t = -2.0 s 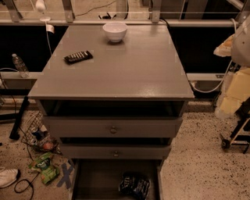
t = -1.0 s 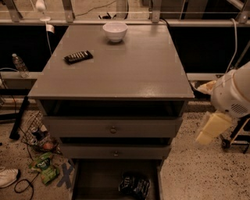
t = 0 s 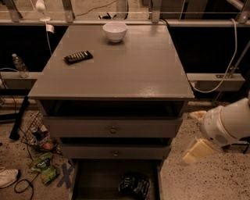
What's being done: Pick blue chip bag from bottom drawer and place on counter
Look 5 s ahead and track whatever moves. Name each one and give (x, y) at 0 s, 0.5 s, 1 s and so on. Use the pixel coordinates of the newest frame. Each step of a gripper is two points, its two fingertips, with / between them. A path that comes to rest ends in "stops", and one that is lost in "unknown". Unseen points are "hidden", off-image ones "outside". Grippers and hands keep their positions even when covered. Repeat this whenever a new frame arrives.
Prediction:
robot gripper with tan fingers: (189, 114)/(182, 162) (188, 144)/(174, 187) (183, 154)/(169, 194) (163, 158)/(148, 194) (143, 162)/(128, 194) (143, 165)/(128, 195) (144, 172)/(130, 197) (148, 174)/(132, 198) (150, 172)/(133, 195) (149, 172)/(132, 195) (147, 171)/(129, 193)

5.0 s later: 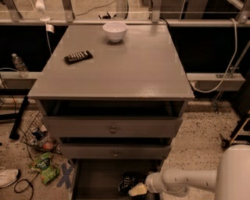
blue chip bag: (134, 186) (134, 186) (134, 186) (134, 186) (134, 186) (134, 185) (134, 185) (134, 185) (135, 186) (134, 182) (132, 179)
robot gripper with tan fingers: (147, 171)/(129, 193) (143, 171)/(126, 193) (139, 171)/(123, 192) (138, 172)/(123, 191) (136, 173)/(125, 190) (133, 177)/(127, 187) (130, 181)/(129, 183) (131, 180)/(130, 183) (132, 180)/(130, 182) (130, 177)/(129, 180) (128, 174)/(127, 177)

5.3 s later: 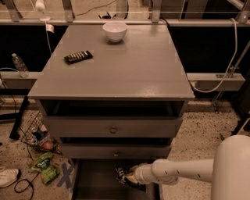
blue chip bag: (131, 177) (129, 179) (127, 181) (123, 181) (121, 177) (119, 172) (116, 167) (116, 159) (117, 151) (121, 139) (125, 128)
robot gripper with tan fingers: (127, 172)/(125, 176) (125, 173)/(123, 178) (123, 175)/(121, 180) (119, 175)/(117, 182) (118, 172)/(116, 179) (116, 167)/(114, 175) (113, 161)/(111, 170) (114, 153)/(112, 162) (114, 145)/(112, 154) (119, 134)/(116, 144) (123, 123)/(121, 133)

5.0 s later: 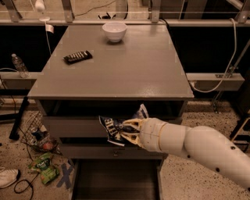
blue chip bag: (125, 128) (126, 114) (128, 99) (129, 82) (130, 57) (131, 48) (135, 45) (133, 44) (132, 45) (134, 70) (134, 70)
robot gripper with tan fingers: (123, 123)/(121, 133) (124, 109)/(122, 119) (125, 95)/(124, 105) (126, 77)/(126, 88) (127, 54)/(127, 65) (129, 43)/(129, 54) (131, 39)/(130, 48) (129, 38)/(128, 47) (128, 38)/(126, 48) (130, 26)/(126, 60) (135, 14)/(129, 70)

